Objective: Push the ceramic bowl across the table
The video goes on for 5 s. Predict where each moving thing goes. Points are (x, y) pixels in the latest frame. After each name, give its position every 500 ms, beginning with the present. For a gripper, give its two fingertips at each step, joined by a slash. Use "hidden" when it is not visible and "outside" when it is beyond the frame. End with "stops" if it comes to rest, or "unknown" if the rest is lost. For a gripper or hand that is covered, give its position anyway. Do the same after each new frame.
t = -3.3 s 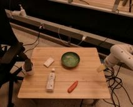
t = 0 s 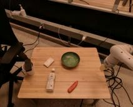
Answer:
robot's right gripper: (101, 71)/(107, 68) (101, 71)/(107, 68) (102, 71)/(106, 69) (97, 63)/(98, 63) (90, 61)/(93, 59) (89, 61)/(93, 60) (90, 61)/(94, 60) (88, 61)/(92, 60) (86, 62)/(89, 60) (85, 61)/(89, 59) (84, 61)/(88, 59)

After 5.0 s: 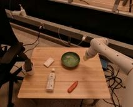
green ceramic bowl: (70, 60) (70, 60) (70, 60) (70, 60) (70, 60) (69, 59) (67, 59) (66, 59) (65, 58) (64, 58) (60, 57)
robot's right gripper: (84, 61)/(88, 59) (86, 61)/(86, 61) (84, 62)/(85, 61) (82, 64)/(84, 63) (79, 65)/(82, 63) (81, 64)/(84, 63) (78, 64)/(81, 63) (78, 64)/(81, 63) (79, 63)/(79, 63) (72, 62)/(73, 62) (69, 61)/(69, 61)

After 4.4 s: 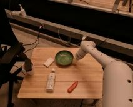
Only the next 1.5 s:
green ceramic bowl: (64, 58) (61, 57) (58, 56) (56, 56)
small white rectangular packet: (49, 62) (48, 62) (47, 62) (46, 62)
robot's right gripper: (74, 62)/(74, 62) (69, 61)/(70, 61) (67, 61)/(68, 60) (64, 60)/(65, 60)

